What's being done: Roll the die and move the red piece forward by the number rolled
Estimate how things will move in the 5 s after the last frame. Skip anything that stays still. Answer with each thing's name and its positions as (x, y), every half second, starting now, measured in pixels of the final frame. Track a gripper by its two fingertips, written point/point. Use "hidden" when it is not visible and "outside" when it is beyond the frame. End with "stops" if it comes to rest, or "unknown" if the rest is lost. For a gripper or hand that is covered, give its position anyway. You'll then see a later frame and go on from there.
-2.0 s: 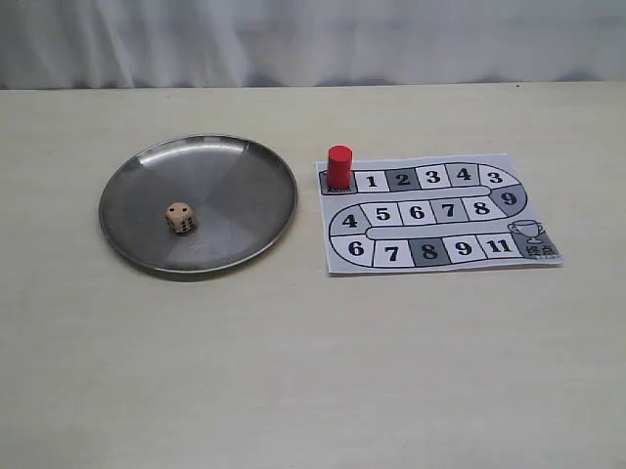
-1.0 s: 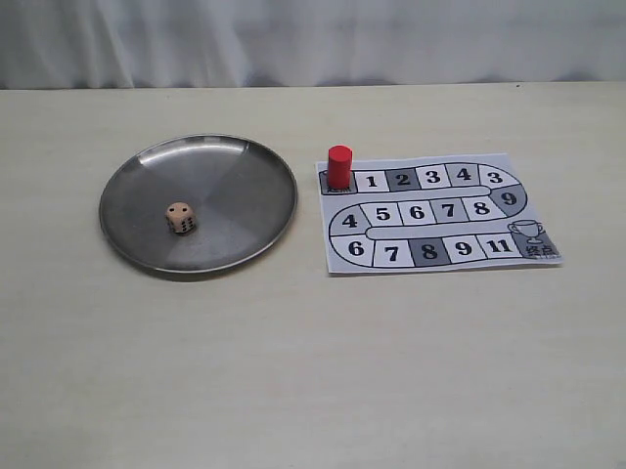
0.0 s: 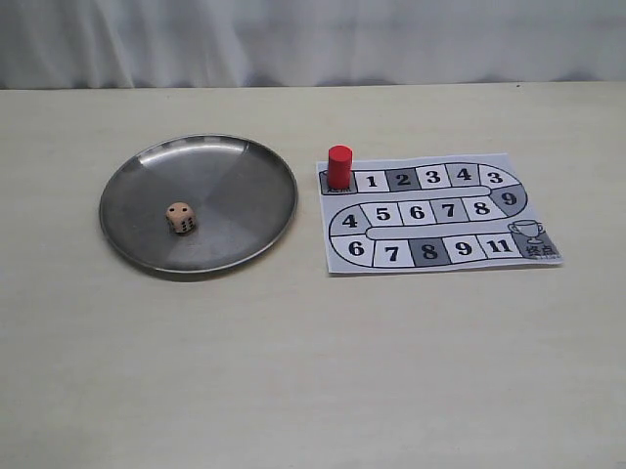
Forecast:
wooden die: (180, 218) (180, 218) (180, 218) (180, 218) hidden (257, 120) (375, 143) (383, 187) (388, 217) (405, 252) (411, 260)
robot's right gripper: outside (563, 206)/(568, 205) (408, 231)/(456, 225) (171, 211)/(217, 190) (157, 229)/(188, 212) (193, 163)/(218, 146) (357, 143)/(382, 133) (369, 193)/(393, 184) (366, 191)/(392, 181) (354, 189)/(401, 171) (384, 177)/(395, 173)

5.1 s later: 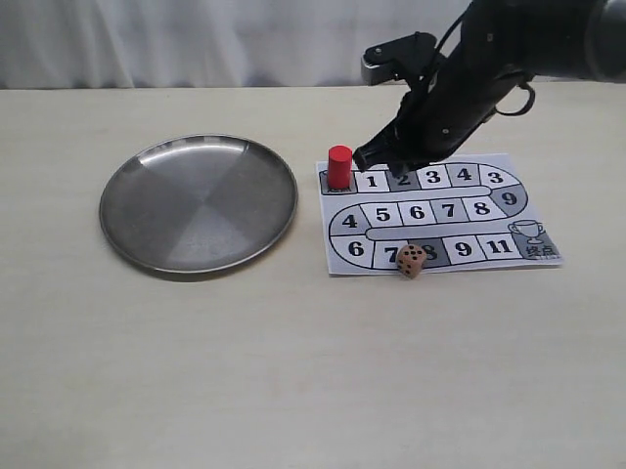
robot's right gripper: (393, 170)/(397, 168) (418, 227)/(422, 225) (424, 285)/(428, 284) (422, 292)/(425, 291) (421, 289)/(424, 288) (423, 293)/(427, 291) (422, 180)/(426, 179) (405, 151)/(409, 151) (348, 143)/(391, 133) (307, 149)/(350, 134) (314, 167)/(349, 153)

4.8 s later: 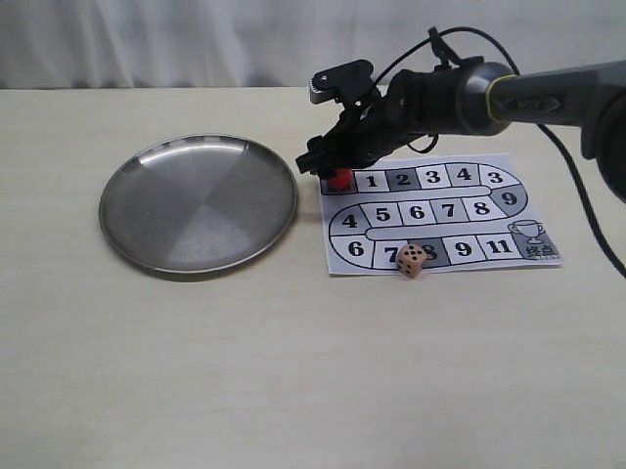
red cylinder game piece: (339, 167) (339, 167) (339, 155) (368, 159) (381, 157) (388, 119) (395, 144) (403, 168) (423, 103) (437, 167) (438, 169)
robot's right gripper: (310, 167)/(351, 152) (320, 165)/(344, 156) (320, 161)/(344, 153) (347, 118)/(372, 110) (362, 164)/(386, 156) (369, 91)/(395, 84) (386, 150)/(411, 144) (386, 162)/(410, 157) (403, 93)/(430, 86) (418, 164)/(443, 159) (419, 165)/(444, 161)

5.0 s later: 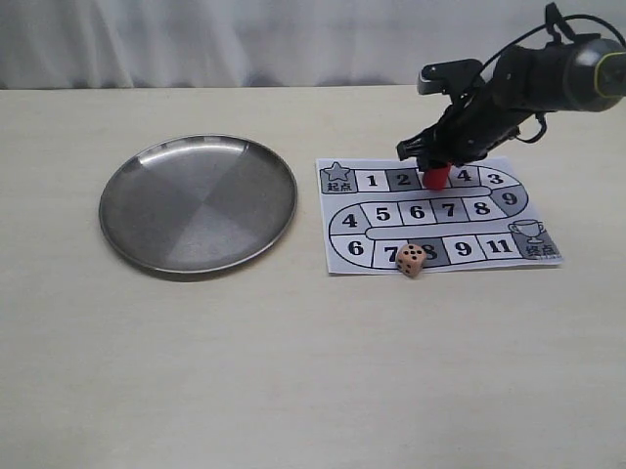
red cylinder game piece: (438, 169) (452, 124) (459, 141) (466, 159) (487, 164) (504, 163) stops
robot's right gripper: (419, 165)/(444, 161) (433, 109)/(460, 103) (450, 162)/(476, 160) (449, 160)/(475, 158) (477, 98)/(506, 94) (483, 166)/(510, 163) (479, 167)/(511, 165) (520, 67)/(539, 66) outside outside outside

